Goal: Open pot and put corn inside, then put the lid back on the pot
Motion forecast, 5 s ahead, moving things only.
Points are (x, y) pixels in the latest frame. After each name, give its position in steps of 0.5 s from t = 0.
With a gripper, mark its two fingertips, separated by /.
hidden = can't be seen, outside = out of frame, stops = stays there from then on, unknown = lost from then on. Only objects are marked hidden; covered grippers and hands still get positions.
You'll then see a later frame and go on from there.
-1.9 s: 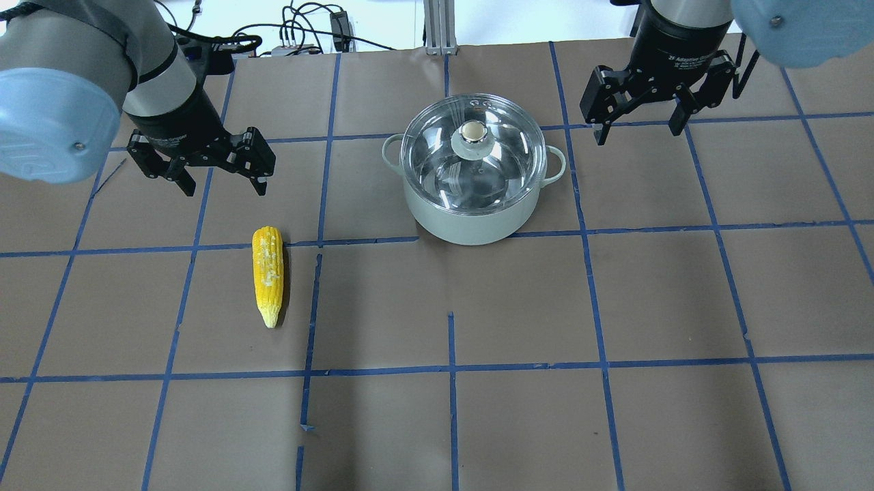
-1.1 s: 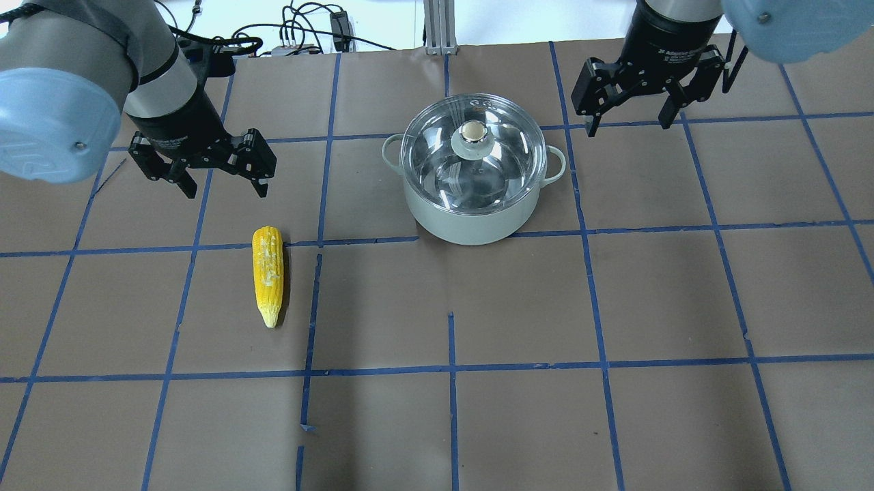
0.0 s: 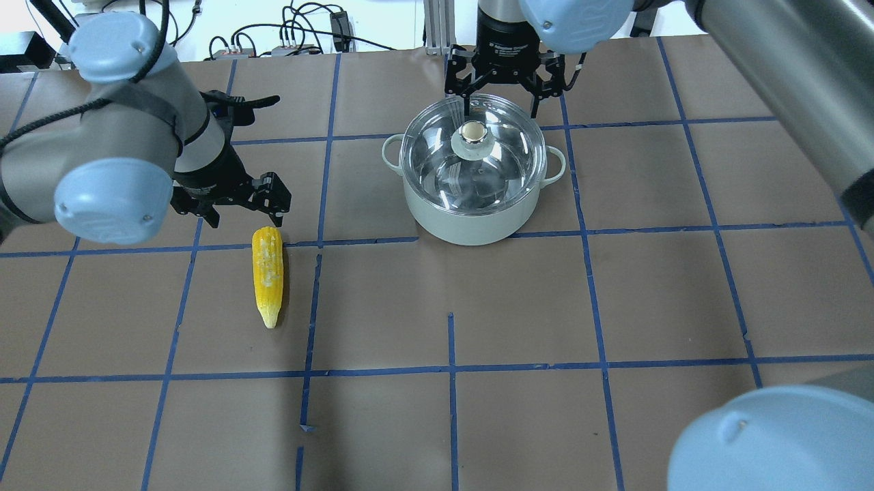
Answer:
glass pot lid: (474, 153) (474, 153) (474, 153) (472, 151) (499, 142) (561, 126) (622, 109) (661, 104) (682, 136) (686, 149) (669, 139)
yellow corn cob: (269, 276) (269, 276) (269, 276) (267, 276) (277, 261) (302, 226) (327, 191) (370, 164) (469, 158) stops
robot's left gripper: (236, 229)/(289, 228) (229, 244)/(278, 239) (232, 259)/(280, 252) (240, 264)/(284, 257) (248, 260)/(272, 256) (227, 237)/(241, 235) (260, 181)/(276, 178) (386, 135)/(401, 134) (459, 139)/(473, 140) (462, 141)/(475, 142) (453, 128)/(488, 129)
robot's right gripper: (449, 114)/(506, 118) (436, 136)/(490, 140) (440, 139)/(492, 142) (449, 140)/(486, 142) (452, 124)/(481, 126) (495, 87)/(528, 86) (612, 71)/(644, 66) (656, 95)/(686, 91) (674, 124)/(704, 121) (677, 138)/(708, 134) (677, 133)/(707, 130)

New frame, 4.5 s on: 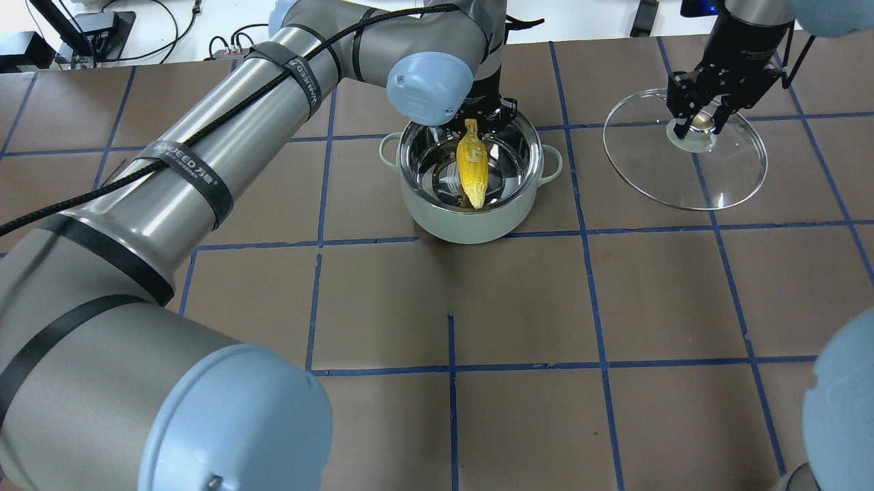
glass pot lid: (686, 149) (669, 139) (653, 129) (636, 119) (597, 120) (501, 123) (478, 138) (474, 145) stops
robot's left gripper: (462, 141)/(475, 142) (453, 128)/(488, 129) (437, 124)/(487, 126) (361, 123)/(413, 125) (229, 166)/(287, 162) (187, 198)/(252, 190) stops
robot's right gripper: (677, 138)/(708, 134) (677, 133)/(707, 130) (676, 126)/(707, 122) (631, 109)/(663, 105) (568, 106)/(601, 105) (488, 109)/(519, 109) (463, 127)/(492, 128) (457, 135)/(486, 137) stops

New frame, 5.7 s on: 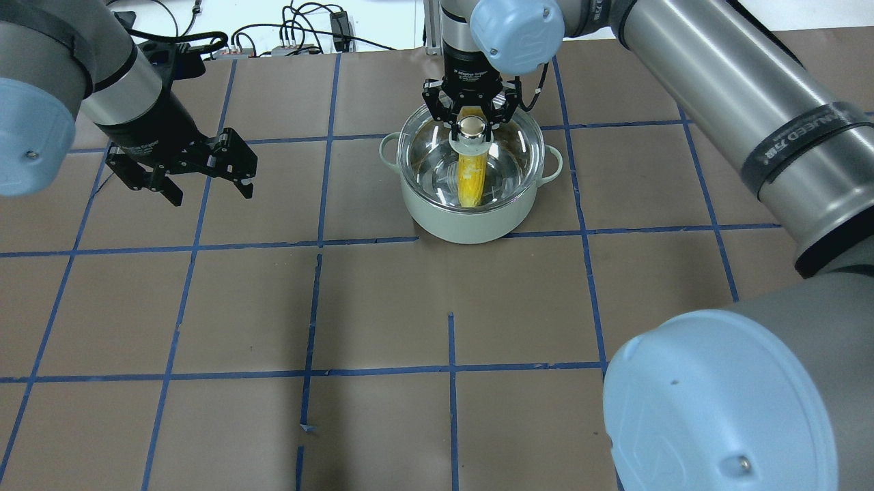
robot's right gripper: (456, 138)/(485, 139) (456, 139)/(487, 140) (448, 122)/(500, 125) (475, 94)/(528, 92) (519, 122)/(565, 116) (549, 151)/(566, 149) (550, 160)/(557, 159) (544, 161)/(551, 160) (541, 164)/(549, 164) (545, 152)/(555, 151) (572, 160)/(613, 156)

